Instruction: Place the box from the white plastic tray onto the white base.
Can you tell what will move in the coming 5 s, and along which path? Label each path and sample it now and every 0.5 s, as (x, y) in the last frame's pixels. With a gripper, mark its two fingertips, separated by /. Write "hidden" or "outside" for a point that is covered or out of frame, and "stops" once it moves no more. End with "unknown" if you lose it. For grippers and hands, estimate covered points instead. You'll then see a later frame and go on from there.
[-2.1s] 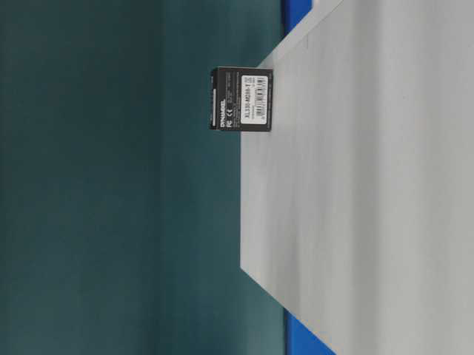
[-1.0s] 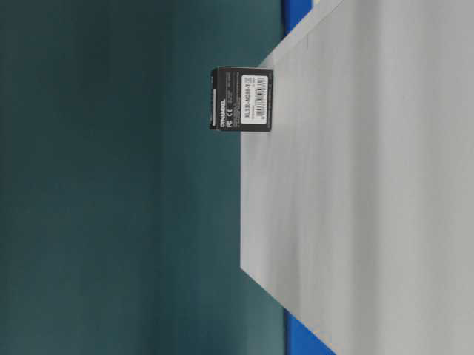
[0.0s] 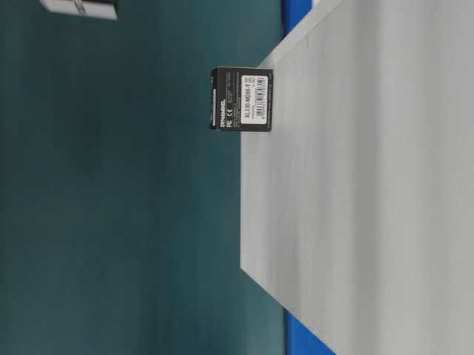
black Dynamixel box: (80, 0) (122, 27) (163, 54) (220, 73) (250, 72) (256, 74) (263, 75) (266, 79) stops
black robot gripper: outside outside outside (236, 56)/(224, 75) (269, 55)/(252, 74) (275, 58)/(258, 76) (282, 58)/(265, 77) (286, 62)/(268, 80) (299, 50)/(264, 81) (299, 52)/(259, 84) (234, 58)/(209, 80)

